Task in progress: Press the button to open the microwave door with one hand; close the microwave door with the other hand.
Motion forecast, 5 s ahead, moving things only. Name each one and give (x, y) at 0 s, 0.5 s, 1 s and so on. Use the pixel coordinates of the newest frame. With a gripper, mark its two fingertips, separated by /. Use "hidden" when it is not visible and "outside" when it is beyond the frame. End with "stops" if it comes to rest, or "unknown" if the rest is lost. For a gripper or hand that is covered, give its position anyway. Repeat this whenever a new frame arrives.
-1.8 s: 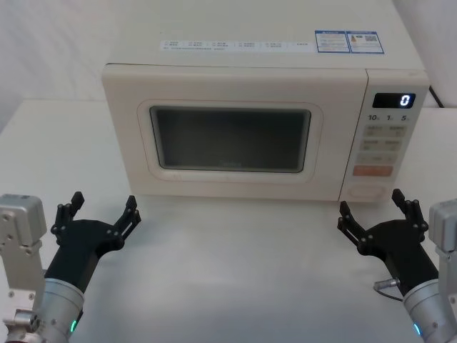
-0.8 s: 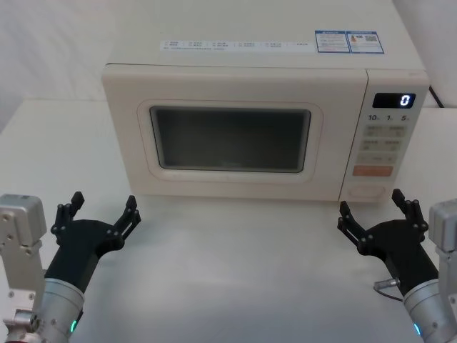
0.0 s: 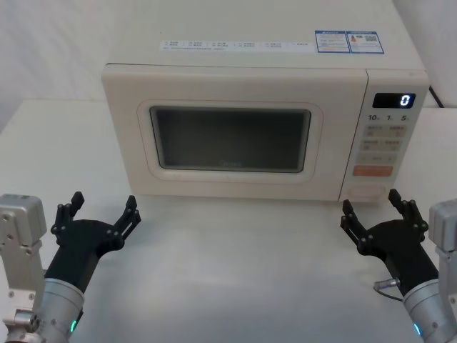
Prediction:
cream microwave door with window: (235, 131) (235, 131) (235, 131) (235, 131) (235, 131) (235, 131) (235, 131) (235, 131) (235, 131) (235, 131) (233, 143)
robot's right gripper: (349, 197)/(392, 188) (360, 194)/(382, 190) (372, 195)/(373, 195) (372, 195)/(373, 195) (373, 196)/(374, 196) (366, 202)/(368, 202) (365, 198)/(367, 198) (365, 194)/(366, 194) (367, 188)/(368, 188) (367, 184)/(369, 184) (366, 181)/(368, 181)

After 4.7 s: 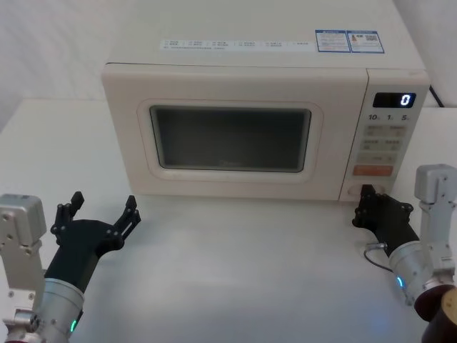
cream microwave door with window: (235, 131) (232, 152) (228, 173) (195, 192) (153, 209) (145, 213) stops
robot's right gripper: (368, 183)/(369, 183) (365, 180)/(366, 180) (366, 176)/(367, 176) (371, 180)/(372, 180) (375, 189)/(377, 189) (385, 194)/(386, 194) (387, 198)/(388, 198) (380, 208)/(388, 204) (369, 212)/(396, 200) (364, 216)/(403, 198) (364, 216)/(403, 198)

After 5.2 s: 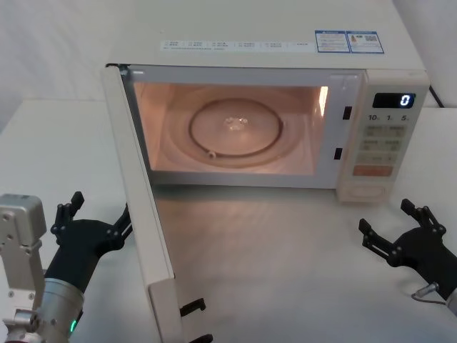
robot's left gripper: (81, 195)/(129, 197) (81, 195)/(129, 197) (81, 195)/(129, 197) (82, 194)/(129, 197) (92, 195)/(118, 196) (102, 198)/(106, 198) (103, 198)/(104, 199) (103, 198)/(104, 199) (103, 198)/(104, 199) (103, 198)/(104, 199) (93, 195)/(95, 196)

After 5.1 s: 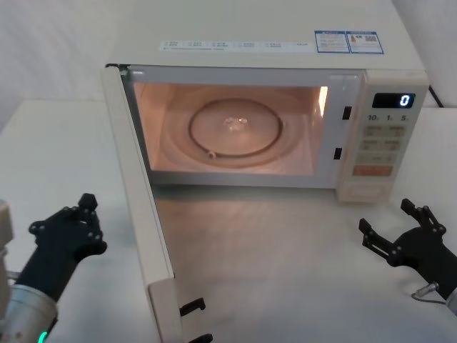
cream microwave door with window: (145, 213) (145, 213) (156, 213) (196, 197) (227, 178) (235, 162) (236, 149) (236, 140) (236, 136) stops
robot's left gripper: (88, 196)/(90, 196) (77, 198)/(79, 198) (123, 175)/(124, 175) (174, 143)/(176, 143) (201, 127)/(202, 128) (214, 112)/(215, 113) (230, 108)/(231, 109) (232, 105)/(233, 106) (234, 105)/(235, 106) (236, 103)/(237, 104) (237, 103)/(239, 103)

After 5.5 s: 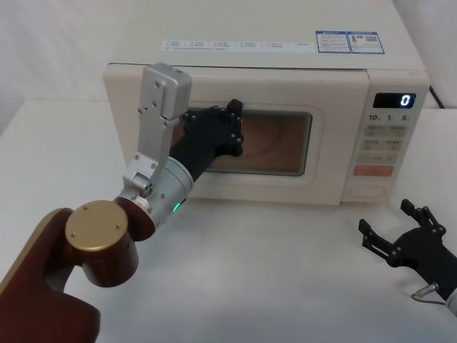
robot's left gripper: (237, 102)/(238, 103) (237, 100)/(238, 100) (236, 98)/(238, 99) (237, 99)/(238, 100) (237, 100)/(238, 101) (235, 99)/(236, 100) (233, 97)/(235, 97) (224, 120)/(226, 121) (193, 142)/(210, 147) (164, 164)/(203, 175) (146, 184)/(189, 195)

